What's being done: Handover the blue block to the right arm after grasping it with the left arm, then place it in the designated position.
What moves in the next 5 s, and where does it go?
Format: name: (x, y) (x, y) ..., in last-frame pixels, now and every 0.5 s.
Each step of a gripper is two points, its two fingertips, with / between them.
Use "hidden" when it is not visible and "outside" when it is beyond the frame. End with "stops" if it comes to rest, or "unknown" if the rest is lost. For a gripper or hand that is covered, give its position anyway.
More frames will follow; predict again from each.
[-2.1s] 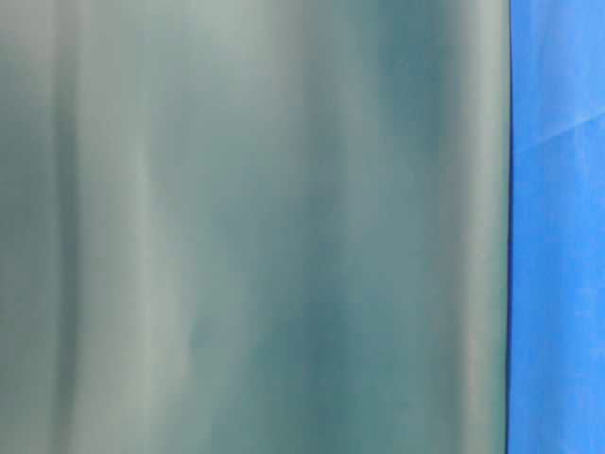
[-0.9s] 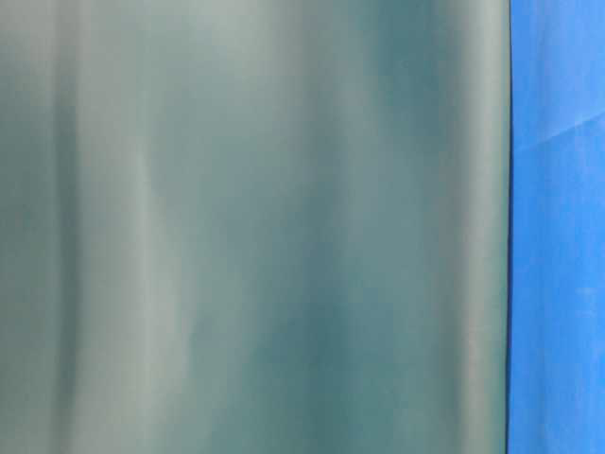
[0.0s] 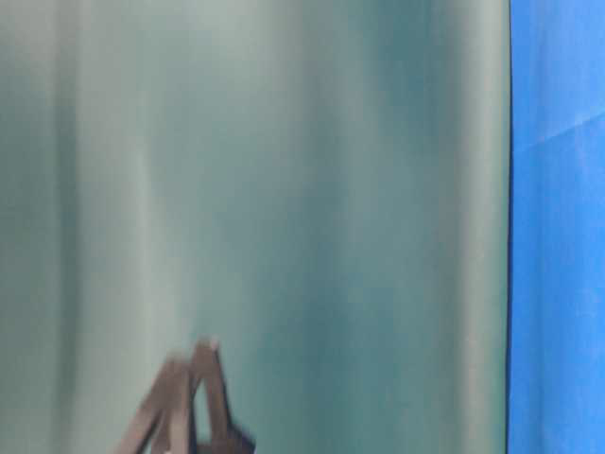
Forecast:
left gripper: (178, 357)/(208, 341) (180, 145)/(205, 167) (243, 121)/(257, 148) (306, 101)/(310, 131) (369, 80)/(362, 114) (374, 79)/(365, 113) (377, 78)/(368, 113) (380, 78)/(371, 113) (514, 89)/(493, 127) (603, 95)/(603, 135) outside

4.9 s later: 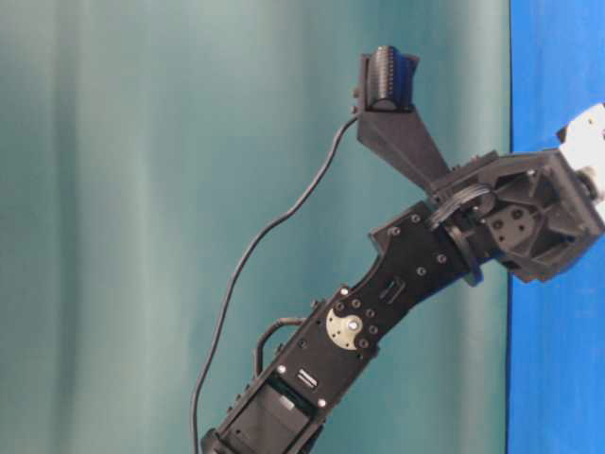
blue block: hidden hidden hidden hidden (412, 125) (319, 120) (251, 130) (253, 131) (251, 133) (203, 176) (138, 254)
left gripper: outside outside outside outside (454, 115)/(439, 145) (356, 107)/(348, 144) (285, 116)/(288, 151) (288, 117)/(290, 152) (285, 118)/(289, 153) (228, 156)/(245, 181) (151, 230)/(184, 235)

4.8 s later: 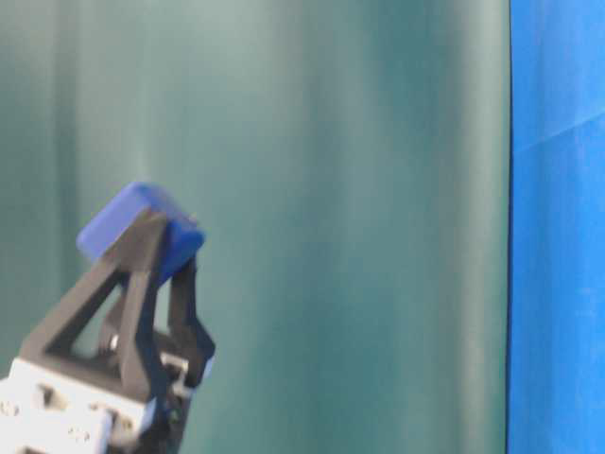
blue block: (141, 236) (134, 282) (132, 282) stops
left gripper: (154, 213)/(187, 222) (147, 255)/(180, 254) (146, 256)/(179, 254) stops
right gripper: outside outside outside outside outside outside outside outside outside (81, 109)/(186, 83) (78, 261)/(184, 236)

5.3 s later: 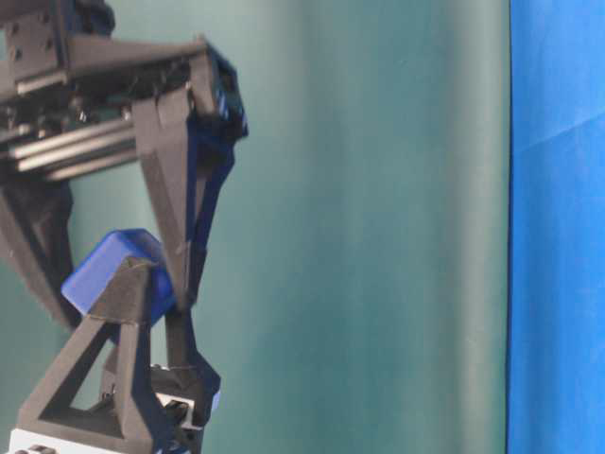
blue block: (126, 284) (122, 282) (114, 276) (115, 271) (120, 266) (132, 206) (110, 94) (111, 61) (128, 54) (151, 39) (160, 33)
left gripper: (141, 258)/(175, 256) (139, 258)/(174, 256) (131, 255)/(169, 256) (131, 255)/(173, 255) (135, 257)/(183, 253) (141, 282)/(190, 275) (139, 310)/(189, 296) (136, 317)/(185, 301) stops
right gripper: (78, 330)/(185, 306) (76, 344)/(185, 327) (72, 337)/(178, 320) (75, 332)/(177, 316) (82, 325)/(180, 311) (106, 265)/(185, 245) (88, 154)/(162, 126) (92, 123)/(156, 92) (120, 117)/(156, 86) (161, 102)/(158, 77) (176, 96)/(159, 74)

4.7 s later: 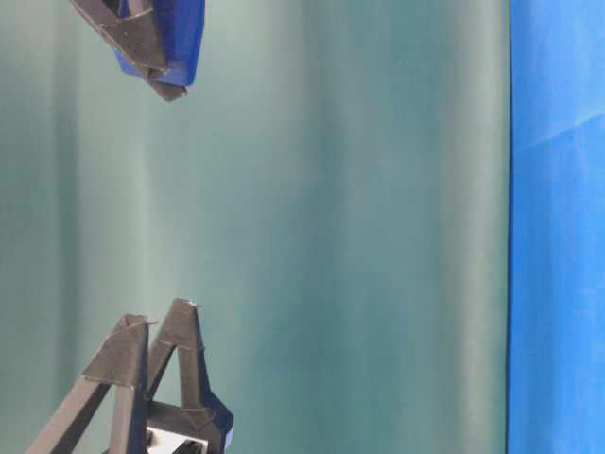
blue block: (160, 33) (161, 33) (166, 30) (191, 20) hidden hidden hidden hidden (561, 64) hidden hidden
right gripper: (176, 96)/(159, 74) (177, 96)/(160, 74) (183, 94)/(167, 72) (210, 83)/(197, 63) (294, 26)/(289, 18) (319, 2)/(317, 0) (373, 27)/(379, 21) (465, 67)/(482, 56) (556, 108)/(585, 91) (603, 150)/(603, 132) (603, 158)/(603, 140)

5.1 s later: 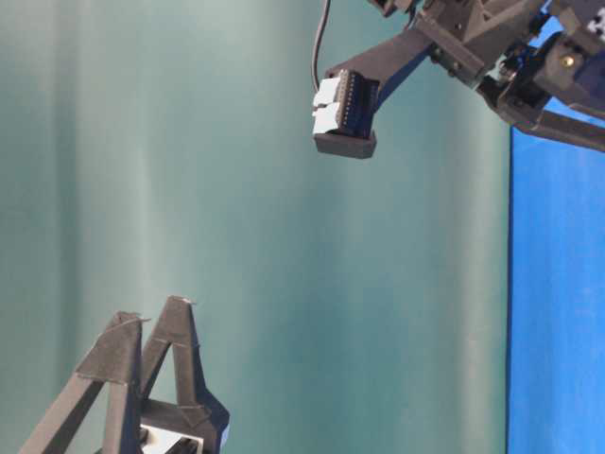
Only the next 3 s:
right gripper: (603, 158)/(603, 141) (563, 152)/(576, 136) (522, 146)/(546, 131) (480, 140)/(517, 126) (356, 84)/(370, 68) (308, 60)/(312, 37) (217, 51)/(210, 19)

